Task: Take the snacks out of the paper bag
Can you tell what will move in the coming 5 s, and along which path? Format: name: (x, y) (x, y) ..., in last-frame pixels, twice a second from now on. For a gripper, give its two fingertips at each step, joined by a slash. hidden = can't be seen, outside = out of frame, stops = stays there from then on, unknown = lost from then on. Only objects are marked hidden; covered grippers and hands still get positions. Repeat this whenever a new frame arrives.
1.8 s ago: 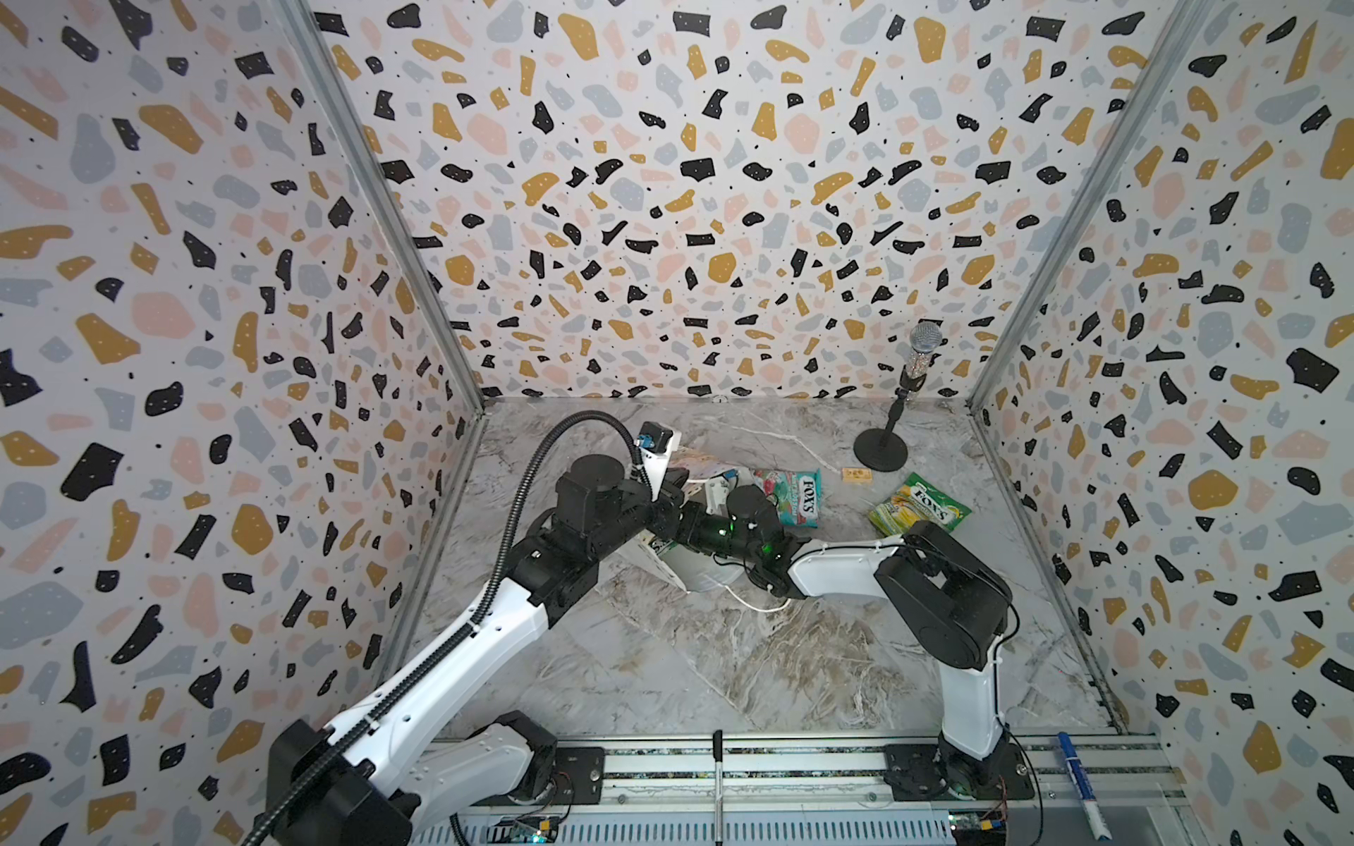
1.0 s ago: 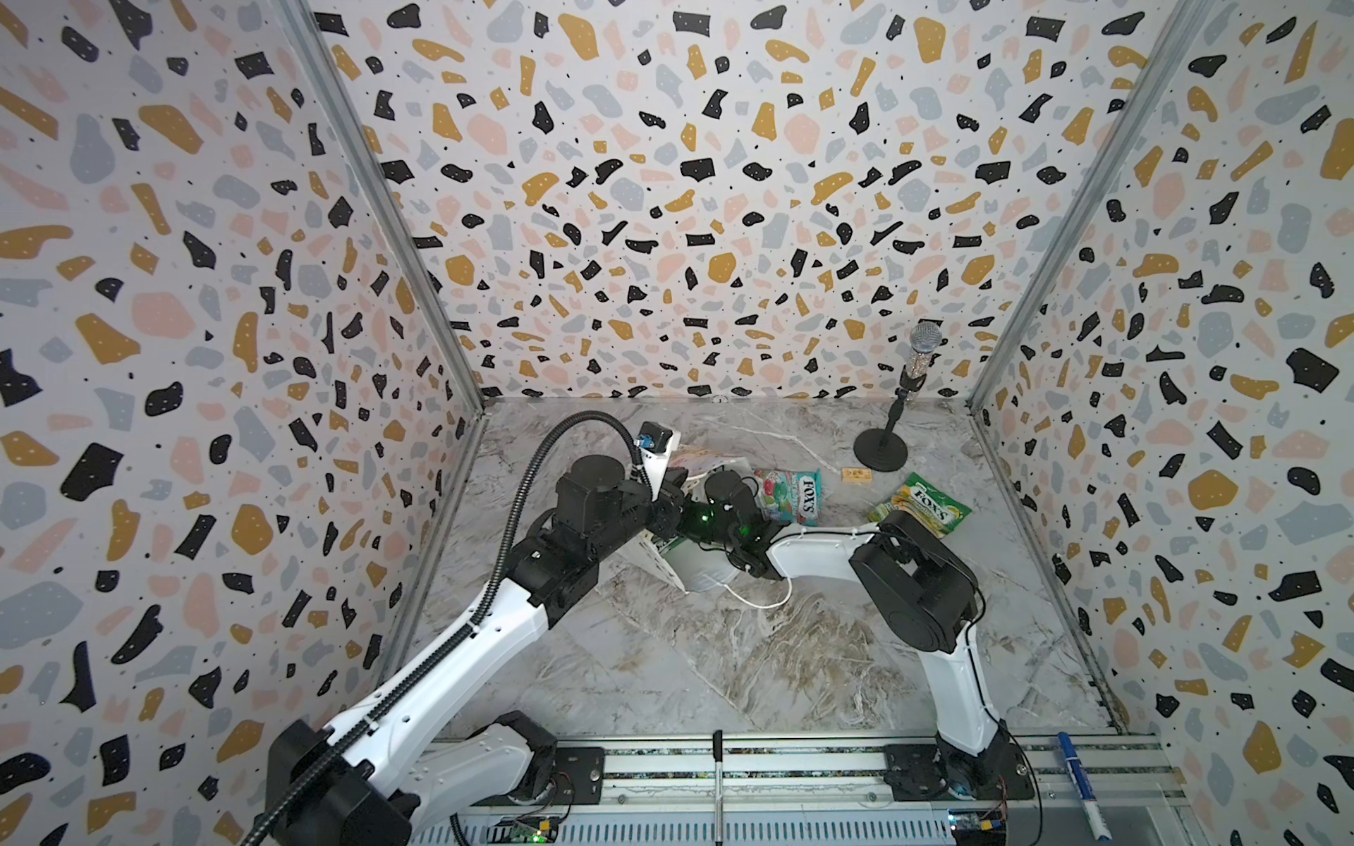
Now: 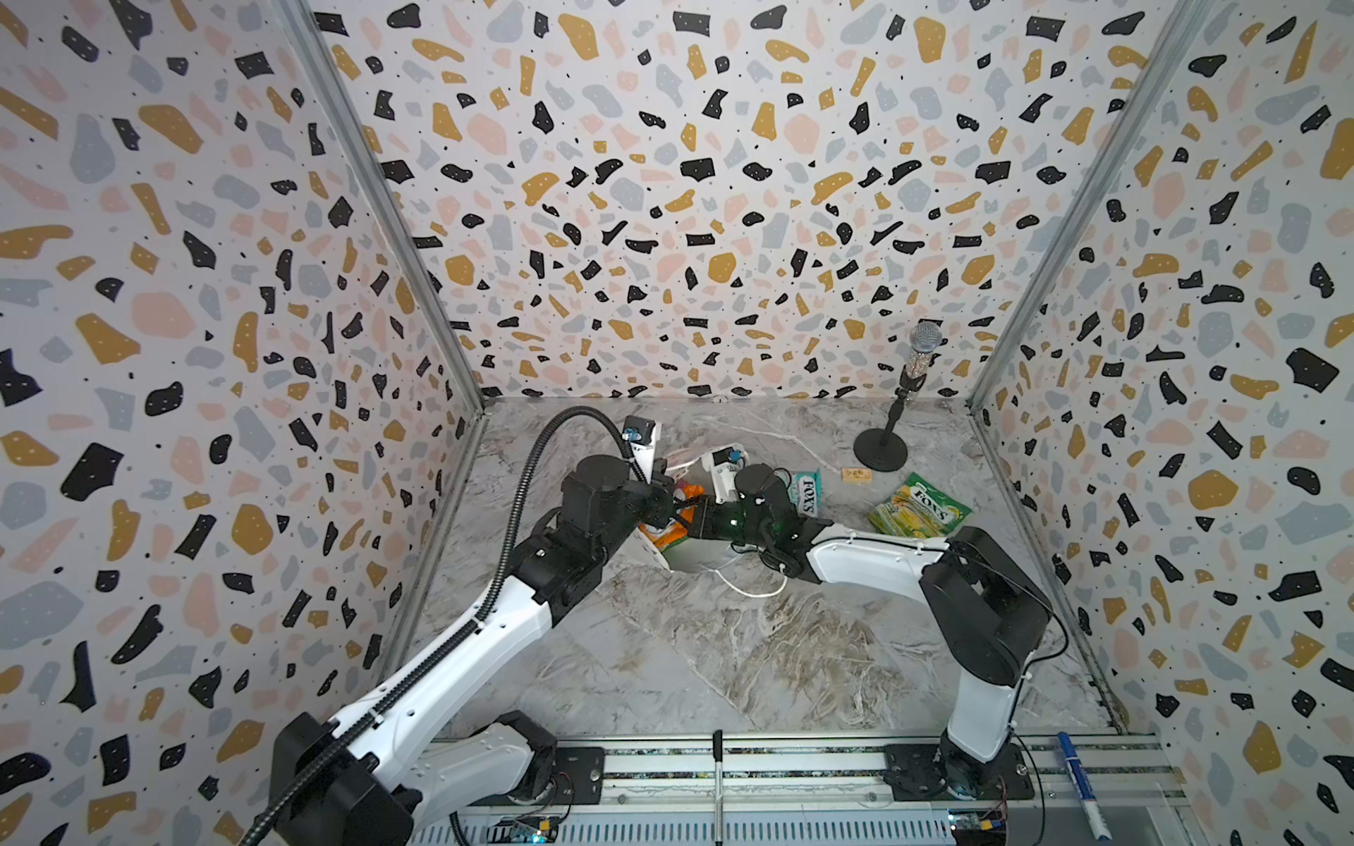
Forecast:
orange candy packet: (677, 518) (696, 499) (707, 484) (741, 439) (821, 423) (865, 472) (856, 533) (845, 553) (845, 557) (848, 565) (853, 573)
robot's right gripper: (672, 508)/(672, 508) (693, 490)/(693, 490) (703, 478)/(703, 478) (727, 424)/(728, 424) (817, 389)/(818, 389) (877, 476)/(878, 476) (848, 527)/(849, 527) (847, 549)/(847, 549) (861, 553)/(869, 554) (880, 553)/(908, 558) (808, 539)/(829, 539)

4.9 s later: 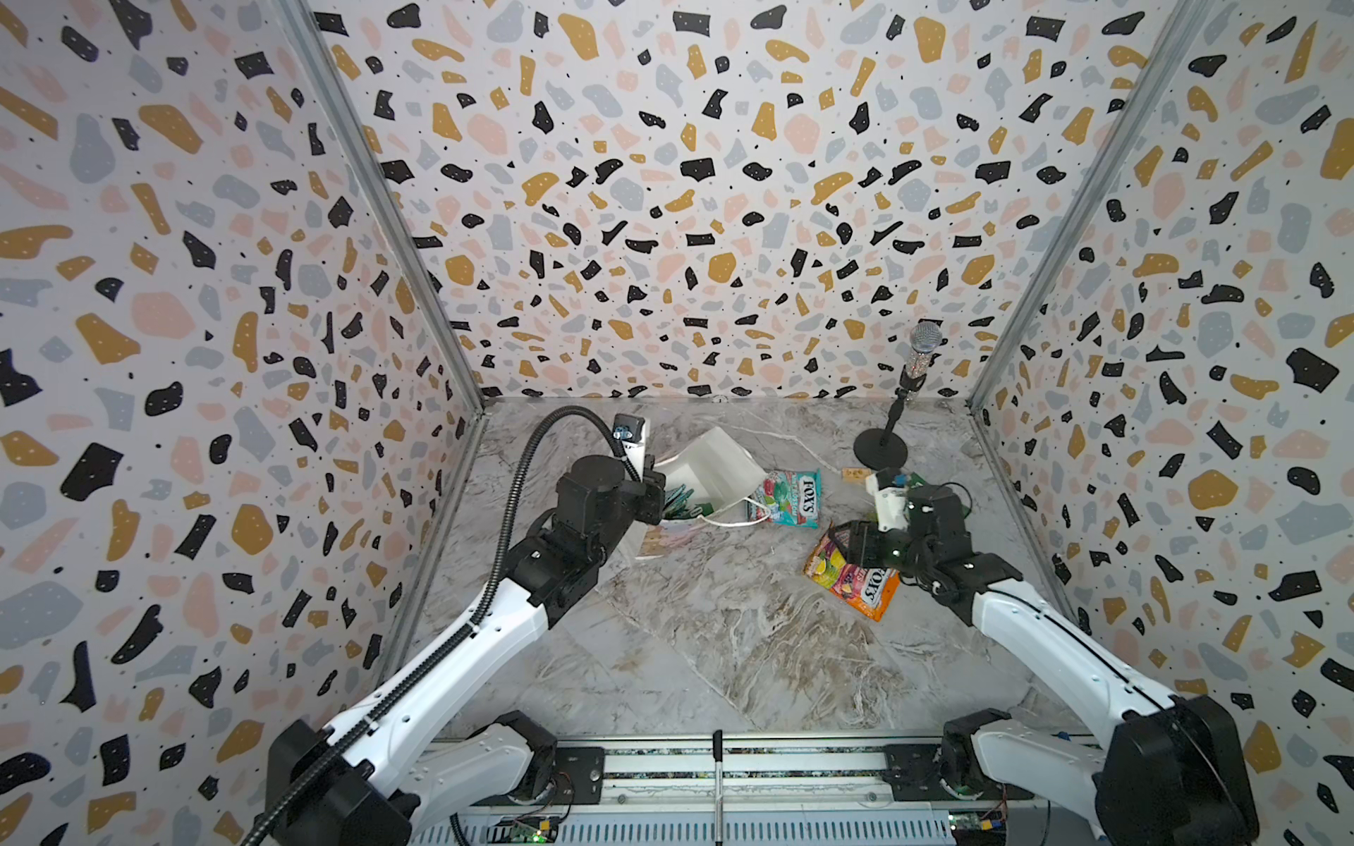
white paper bag: (675, 497) (671, 492) (658, 478) (647, 467) (661, 484) (677, 504) (683, 515) (680, 526) (675, 532) stops
teal candy packet: (677, 503) (670, 502) (654, 486) (641, 474) hidden hidden hidden hidden hidden hidden hidden
green and yellow candy packet: (685, 510) (682, 506) (654, 491) (650, 478) (661, 496) (681, 515) (685, 523) (683, 533) (676, 542) (667, 546) (662, 545)
robot's left gripper: (653, 460)/(655, 460) (665, 420)/(667, 420) (661, 390)/(663, 391) (670, 381)/(672, 382) (668, 422)/(669, 423) (677, 455)/(679, 456) (691, 469)/(693, 470) (687, 476)/(689, 477) (670, 468)/(672, 468) stops
robot's right gripper: (828, 534)/(851, 534) (728, 554)/(743, 555) (680, 518)/(693, 520) (650, 505)/(664, 507) (725, 505)/(741, 507) (791, 493)/(815, 492) (786, 492)/(809, 487) (717, 539)/(735, 528) (673, 582)/(690, 569) (665, 553)/(681, 548) (653, 539)/(667, 542)

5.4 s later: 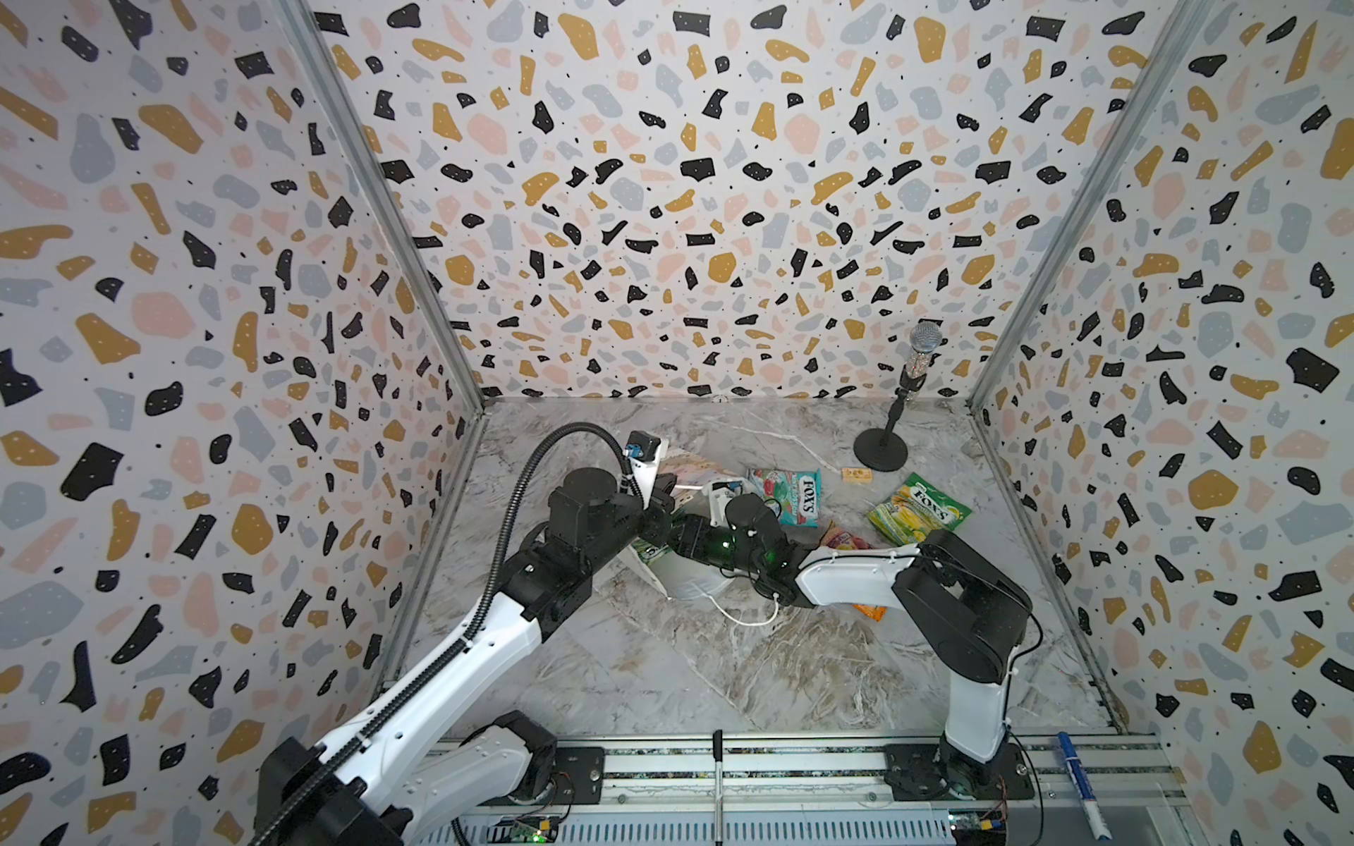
teal candy packet: hidden hidden hidden (654, 544) (671, 536) (702, 521) (741, 493) (827, 470) (812, 550) (764, 565) (743, 577)
robot's right gripper: (658, 527)/(670, 532) (652, 522)/(663, 529) (649, 520)/(654, 523) (653, 525)/(653, 526) (666, 526)/(666, 526) (694, 516)/(695, 516) (733, 494)/(733, 494) (818, 468)/(819, 468) (802, 547)/(802, 547) (757, 568)/(757, 568) (754, 580)/(754, 580)

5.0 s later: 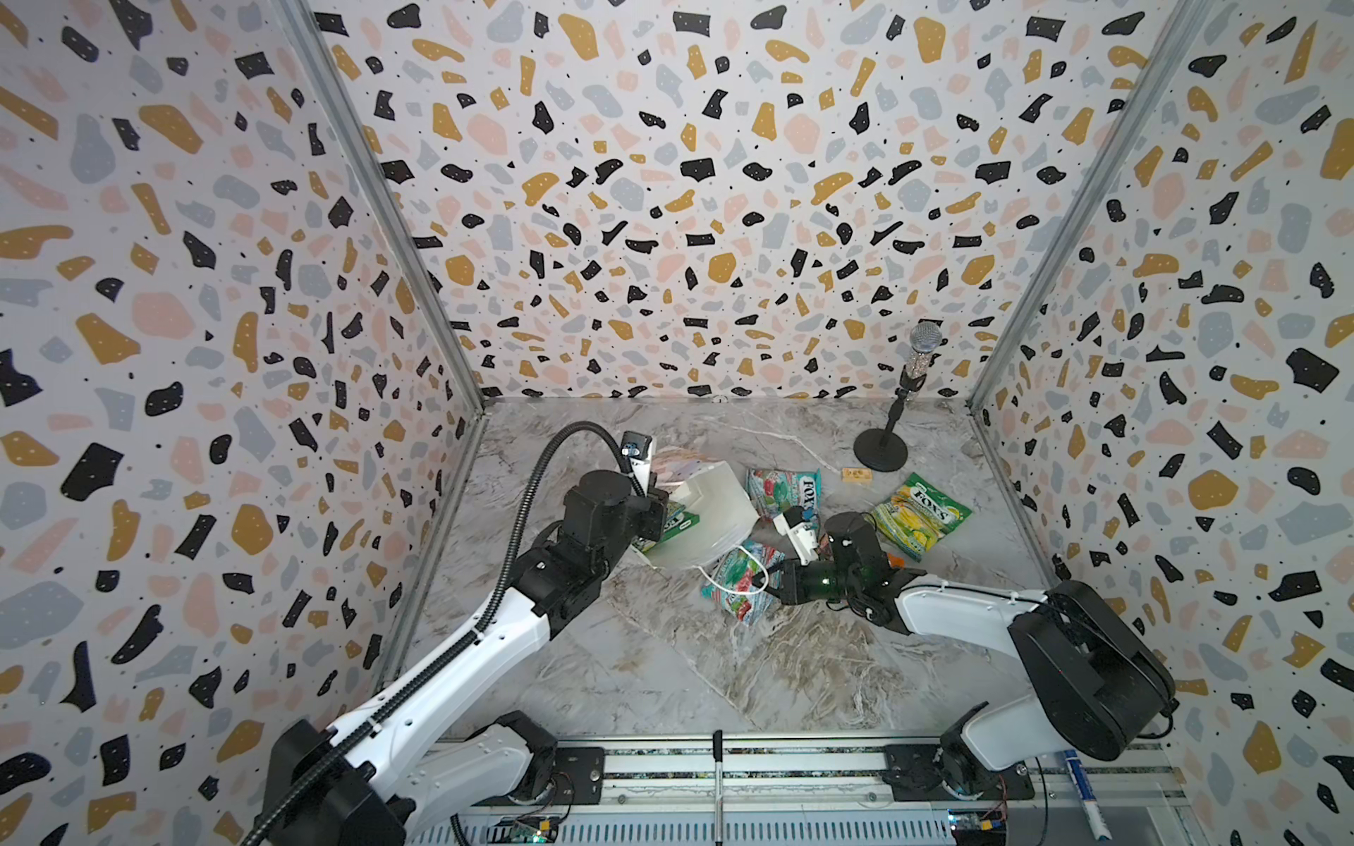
robot's right gripper: (754, 580)/(754, 580) (759, 576)/(760, 576) (760, 568)/(781, 564) (775, 527)/(798, 521) (720, 561)/(734, 550) (682, 583)/(695, 574) (676, 554)/(690, 547) (654, 549)/(667, 550) (649, 529)/(661, 534) stops

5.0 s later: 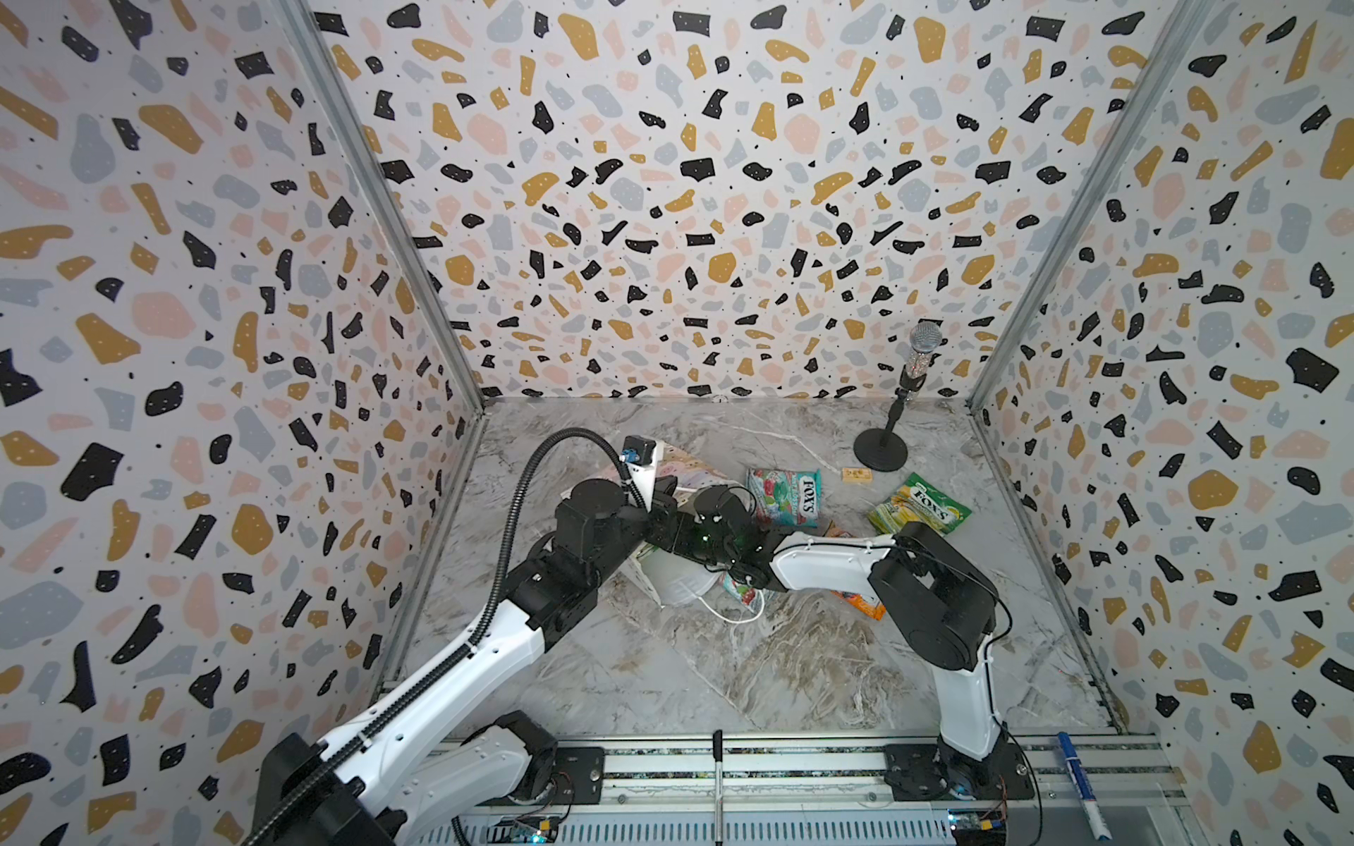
green and yellow candy packet: (658, 535) (658, 535) hidden (656, 529) (659, 527) (695, 517) (746, 504) (798, 531) (806, 604) (801, 640) (804, 648)
robot's left gripper: (674, 480)/(676, 480) (677, 481)/(679, 482) (679, 482)/(680, 483) (659, 473)/(660, 474) (649, 470)/(651, 471) stops
robot's right gripper: (652, 527)/(670, 534) (647, 521)/(661, 528) (639, 523)/(646, 527) (643, 522)/(644, 522) (657, 521)/(658, 521) (684, 517)/(684, 516) (731, 494)/(732, 494) (806, 523)/(806, 523) (806, 607)/(806, 607) (809, 634)/(809, 634) (823, 637)/(843, 637)

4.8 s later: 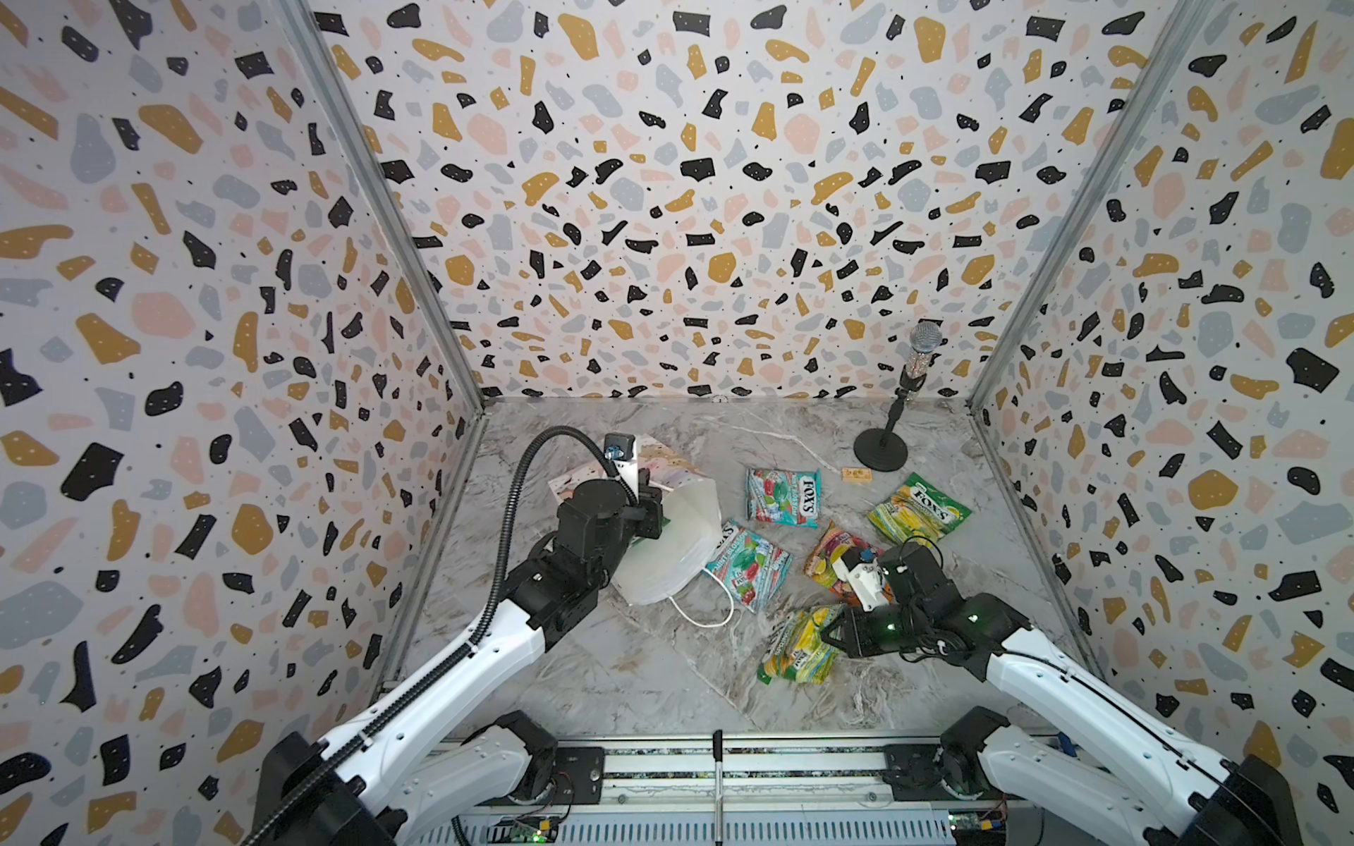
robot's right gripper: (822, 638)/(825, 637) (832, 626)/(862, 627) (785, 607)/(806, 606) (707, 604)/(721, 600) (662, 577)/(675, 574) (633, 565)/(650, 565) (623, 544)/(642, 547) (626, 536)/(645, 542) (628, 520)/(638, 525) (637, 525)/(637, 525) (646, 528)/(647, 528)

